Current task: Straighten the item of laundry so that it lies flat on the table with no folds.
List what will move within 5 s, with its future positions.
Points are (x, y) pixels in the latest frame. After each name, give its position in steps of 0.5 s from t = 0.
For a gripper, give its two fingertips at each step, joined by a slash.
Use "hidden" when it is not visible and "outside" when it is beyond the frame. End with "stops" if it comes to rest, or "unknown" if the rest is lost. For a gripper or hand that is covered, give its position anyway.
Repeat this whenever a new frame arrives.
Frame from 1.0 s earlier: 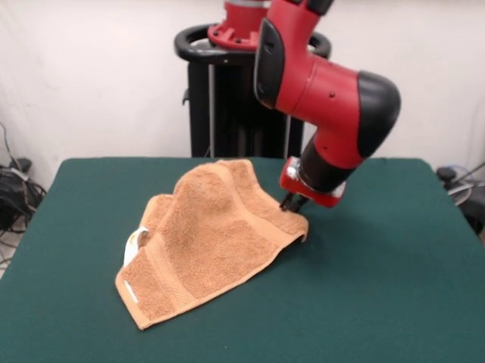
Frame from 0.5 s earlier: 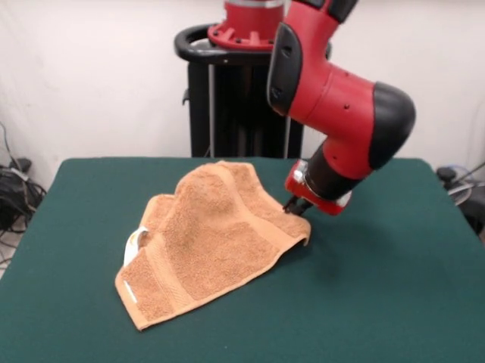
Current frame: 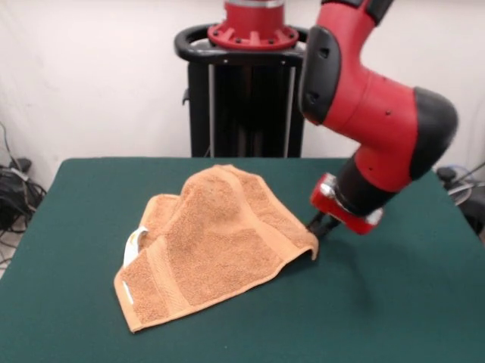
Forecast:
gripper: (316, 233)/(316, 233) (384, 269)/(384, 269) (442, 282)/(422, 273) (446, 283)/(415, 270) (386, 282)/(362, 269) (335, 271)/(315, 257) (296, 248)/(279, 232) (276, 240)/(262, 223) (269, 242)/(264, 236) (266, 242)/(266, 242) (285, 253)/(285, 253)

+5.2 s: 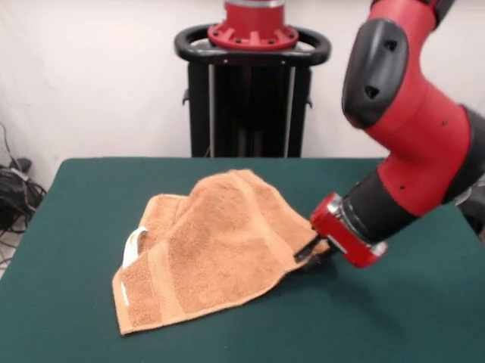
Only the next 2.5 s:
orange towel: (214, 249) (243, 264) (256, 276) (259, 281) stops
gripper: (302, 263)/(302, 263) (342, 282)/(342, 282) (362, 305)/(352, 298) (365, 317)/(338, 300) (370, 315)/(342, 298) (200, 290)/(176, 275)

